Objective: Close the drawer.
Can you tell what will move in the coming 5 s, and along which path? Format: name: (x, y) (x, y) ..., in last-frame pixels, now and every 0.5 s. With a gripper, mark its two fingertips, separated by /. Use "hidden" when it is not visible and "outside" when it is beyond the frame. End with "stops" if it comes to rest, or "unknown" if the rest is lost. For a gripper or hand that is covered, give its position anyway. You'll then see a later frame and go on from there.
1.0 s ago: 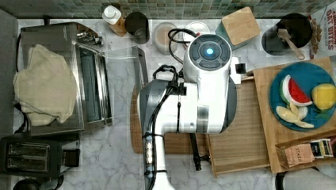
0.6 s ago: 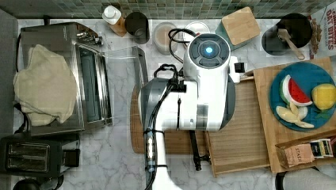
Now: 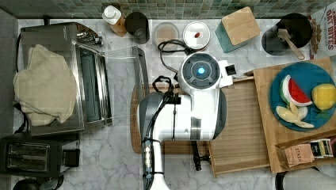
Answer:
wooden drawer with black handle: (235, 126) (235, 126) (235, 126) (235, 126) (235, 126) (235, 126) (239, 125) (252, 124) (272, 120) (284, 118) (286, 118)
gripper: (194, 90)/(190, 88) (179, 101)/(174, 100) (177, 105)/(173, 105) (177, 110)/(172, 109) (178, 114)/(174, 114) (182, 124)/(178, 124) (188, 125)/(184, 126) (204, 125)/(200, 125) (235, 123)/(230, 123) (244, 120)/(240, 121) (244, 120)/(240, 121)

